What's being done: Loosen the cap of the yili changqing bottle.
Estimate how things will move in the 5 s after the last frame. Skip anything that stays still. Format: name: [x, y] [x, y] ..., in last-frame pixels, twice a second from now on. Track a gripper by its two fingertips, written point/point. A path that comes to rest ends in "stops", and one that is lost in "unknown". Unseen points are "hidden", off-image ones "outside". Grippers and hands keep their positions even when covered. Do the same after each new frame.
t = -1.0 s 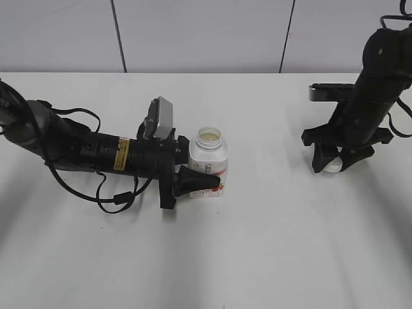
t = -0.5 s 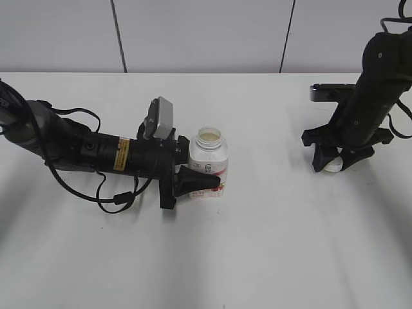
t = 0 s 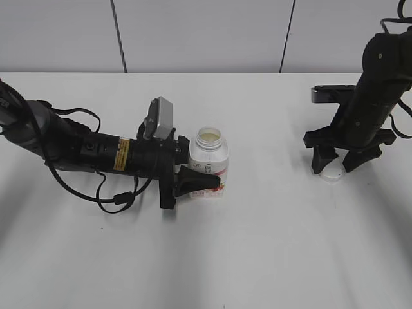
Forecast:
robot's left gripper: [219, 169]/[220, 186] [219, 168]/[221, 185] [219, 168]/[220, 195] [221, 160]/[222, 189] [218, 149]/[219, 177] [217, 107]/[220, 136] [148, 47]/[167, 68] [28, 55]/[64, 67] [32, 72]/[70, 76] [18, 79]/[58, 81] outside/[30, 89]
robot's right gripper: [316, 172]/[343, 170] [317, 156]/[346, 155] [312, 130]/[340, 130] [312, 130]/[341, 130] [313, 132]/[341, 132] [315, 131]/[344, 130] [321, 102]/[351, 102] [324, 88]/[354, 88] [325, 85]/[356, 85] [343, 52]/[376, 52] [361, 40]/[397, 40]

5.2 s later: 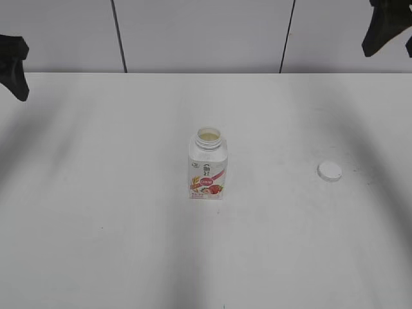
robot's left gripper: outside/[17, 90] outside outside outside outside stops
robot's right gripper: [368, 55]/[405, 55] [411, 97]/outside outside outside outside outside stops

